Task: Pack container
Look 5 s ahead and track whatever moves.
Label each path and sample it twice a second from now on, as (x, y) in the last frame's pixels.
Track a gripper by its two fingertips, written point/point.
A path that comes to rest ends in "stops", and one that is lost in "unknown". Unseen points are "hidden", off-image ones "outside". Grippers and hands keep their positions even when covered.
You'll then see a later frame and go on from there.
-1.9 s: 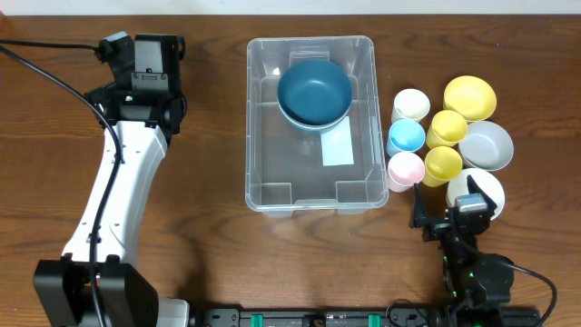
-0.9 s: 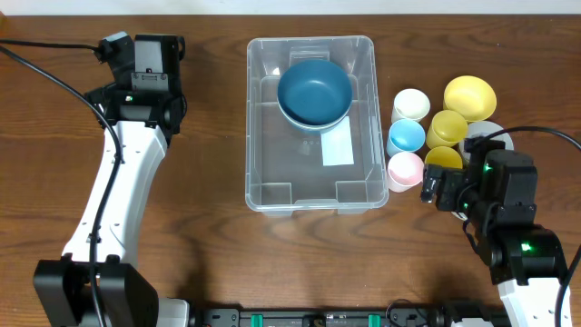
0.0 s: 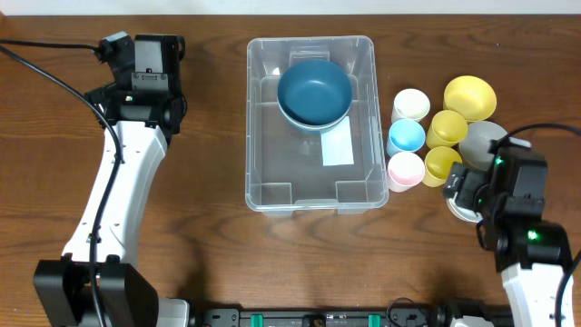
yellow cup: (442, 166) (442, 166) (442, 166) (439, 169) (439, 171) (445, 168) (439, 157) (383, 147) (307, 155) (277, 172) (277, 185)
robot's right gripper: (456, 170)/(507, 186) (450, 164)/(484, 174) (447, 168)/(472, 175) (452, 173)/(462, 176) (456, 173)/(456, 173) (465, 168)/(465, 168) (461, 160)/(461, 160) (397, 130)/(397, 130) (309, 146)/(309, 146) (284, 164)/(284, 164) (287, 175)/(287, 175)

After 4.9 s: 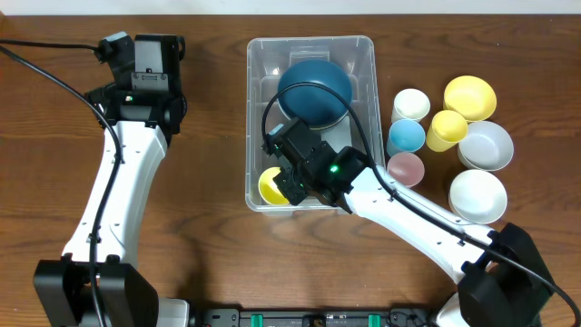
pink cup: (405, 172) (405, 172) (405, 172) (405, 172) (405, 172) (405, 172) (404, 172) (402, 177) (392, 177) (368, 155) (336, 140)
robot's right gripper: (287, 175)/(287, 175) (280, 181)/(294, 170) (280, 181)/(295, 169) (312, 151)/(332, 140) (403, 148)/(433, 146) (399, 172)/(426, 172) (408, 175)/(429, 177) (416, 175)/(416, 175) (428, 178)/(428, 178) (430, 149)/(430, 149) (338, 130)/(338, 130)

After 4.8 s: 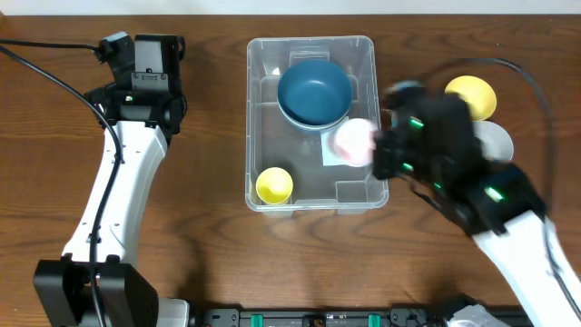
pink cup: (353, 142) (311, 138) (284, 138) (279, 140) stops
robot's right gripper: (371, 135)/(371, 135) (313, 124)/(313, 124) (297, 131)/(297, 131) (292, 134)/(292, 134) (289, 139)/(301, 135) (311, 122)/(332, 116) (404, 113)/(437, 114) (458, 121)/(488, 133) (460, 122)/(484, 131) (453, 126)/(475, 133) (450, 136)/(462, 140)

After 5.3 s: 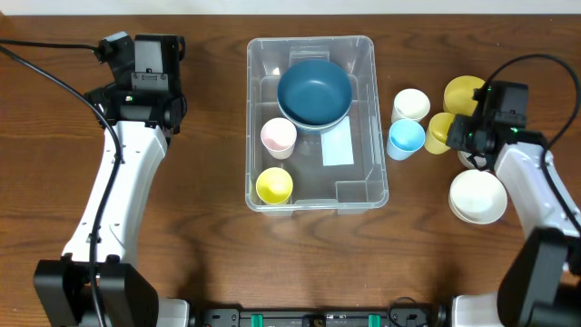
yellow cup: (445, 133) (445, 133) (445, 134) (445, 136) (463, 126) (377, 149) (291, 171) (285, 171) (279, 176) (275, 181) (271, 183)
robot's right gripper: (458, 132)/(465, 134) (458, 126)/(476, 132) (455, 137)/(464, 139) (461, 139)/(461, 139) (478, 128)/(478, 128) (370, 143)/(370, 143) (305, 161)/(305, 161) (297, 163)/(297, 163) (289, 167)/(289, 167) (291, 172)/(291, 172) (275, 176)/(300, 158)

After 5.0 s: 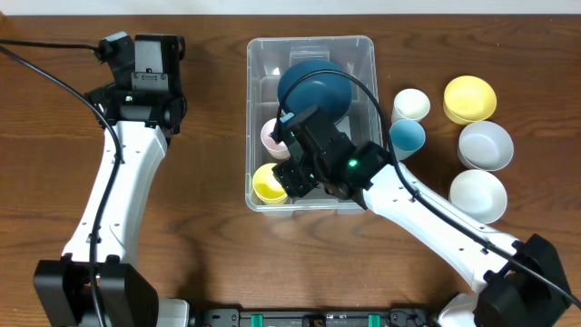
light blue cup: (405, 139) hidden (405, 139) (405, 139) (405, 139) (404, 141) (411, 140) (394, 133) (341, 130) (292, 134) (286, 133)
robot's right gripper: (275, 176)/(300, 158) (320, 148)/(364, 125) (418, 129)/(465, 132) (419, 130)/(449, 136) (412, 140)/(430, 143) (418, 143)/(418, 143) (424, 151)/(424, 151) (427, 129)/(427, 129) (336, 120)/(336, 120) (305, 127)/(305, 127) (298, 126)/(298, 126)

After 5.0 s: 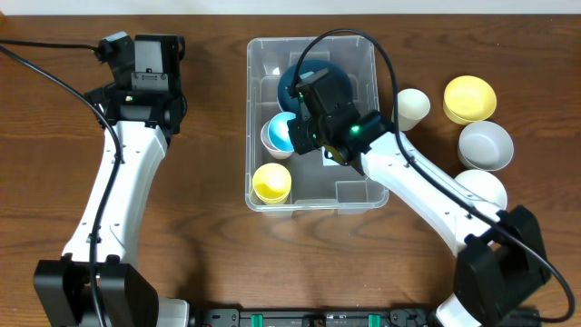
white cup: (410, 109) (410, 109) (410, 109) (410, 109) (410, 109) (404, 105) (388, 96) (359, 99) (309, 120) (278, 133) (277, 130)
robot's right gripper: (298, 126)/(298, 126) (290, 128)/(304, 123) (306, 116)/(327, 111) (414, 84)/(436, 90) (423, 92)/(443, 98) (425, 112)/(425, 112) (433, 98)/(433, 98) (344, 108)/(344, 108) (300, 126)/(300, 126) (294, 124)/(294, 124) (292, 119)/(292, 119)

